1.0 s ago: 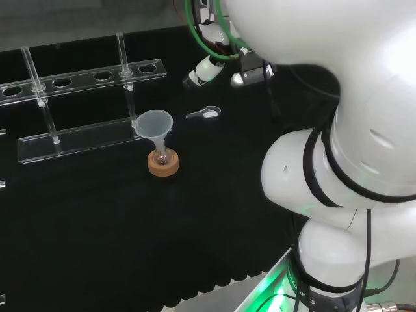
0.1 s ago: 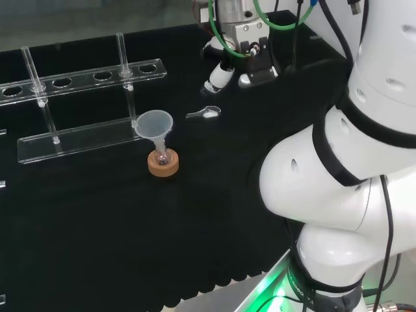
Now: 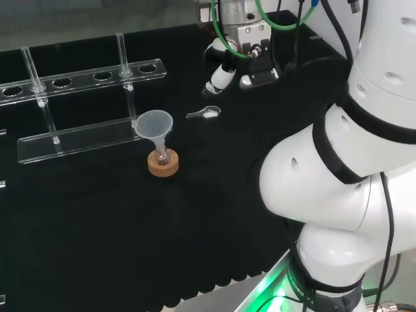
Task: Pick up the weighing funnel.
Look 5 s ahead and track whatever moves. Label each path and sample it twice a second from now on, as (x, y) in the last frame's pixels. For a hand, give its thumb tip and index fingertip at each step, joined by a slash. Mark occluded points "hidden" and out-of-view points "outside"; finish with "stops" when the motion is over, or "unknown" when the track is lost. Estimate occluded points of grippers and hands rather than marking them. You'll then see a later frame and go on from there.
robot hand: (205, 93)/(222, 70) (209, 90)/(223, 69) (205, 100)/(218, 79) (210, 106)/(219, 85) (209, 112)/(217, 92) (208, 116)/(216, 97) (209, 119)/(215, 100) (207, 122)/(213, 103) stops

